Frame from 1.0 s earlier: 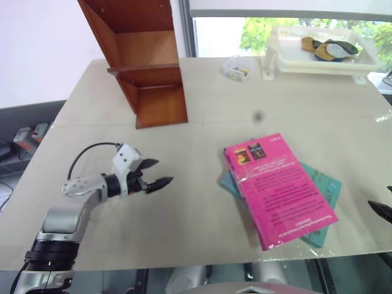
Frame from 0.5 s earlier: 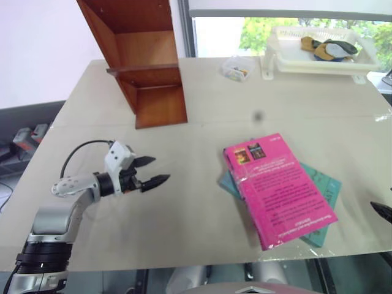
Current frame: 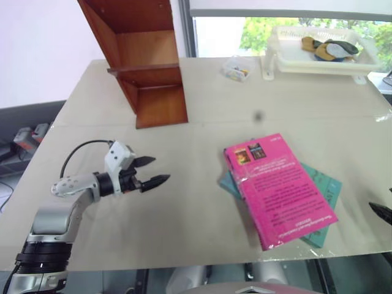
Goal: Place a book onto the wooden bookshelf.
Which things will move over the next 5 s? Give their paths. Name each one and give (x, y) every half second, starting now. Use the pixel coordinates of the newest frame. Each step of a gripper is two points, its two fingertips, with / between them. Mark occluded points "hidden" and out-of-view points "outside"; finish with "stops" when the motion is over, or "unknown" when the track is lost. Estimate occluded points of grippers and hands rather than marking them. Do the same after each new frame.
pink paperback book: (275, 186) (275, 186) (275, 186) (273, 185) (264, 179) (253, 175) (247, 174) stops
left gripper: (156, 159)/(170, 175) (154, 149)/(161, 174) (133, 137)/(131, 171) (122, 131)/(120, 168) (123, 132)/(122, 168) (123, 132)/(123, 168) (123, 132)/(123, 168) (124, 131)/(123, 167) (127, 134)/(127, 169) (181, 159)/(184, 178) (205, 165)/(207, 165)
right gripper: (389, 189)/(369, 203) (373, 202)/(358, 222) (347, 198)/(336, 226) (324, 196)/(316, 227) (303, 192)/(296, 222) (288, 190)/(280, 219) (281, 189)/(274, 217) (278, 190)/(272, 220) (314, 198)/(306, 227) (347, 177)/(334, 208) (349, 175)/(335, 208)

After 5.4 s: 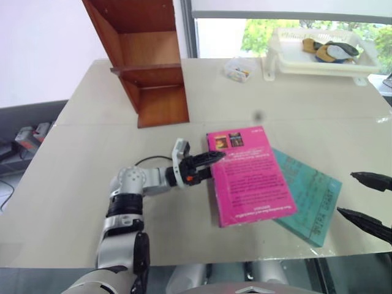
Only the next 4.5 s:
pink paperback book: (246, 174) (247, 166) (279, 80) (242, 54) (187, 48) (131, 42) (138, 48) (144, 53) stops
left gripper: (224, 170)/(225, 154) (223, 165)/(224, 153) (249, 96)/(254, 84) (223, 70)/(226, 56) (182, 59)/(183, 43) (141, 48)/(140, 29) (134, 54)/(134, 32) (125, 58)/(124, 23) (122, 57)/(119, 12) (126, 60)/(112, 7)
right gripper: (350, 174)/(336, 208) (351, 173)/(337, 206) (373, 158)/(363, 183) outside outside outside outside outside outside outside

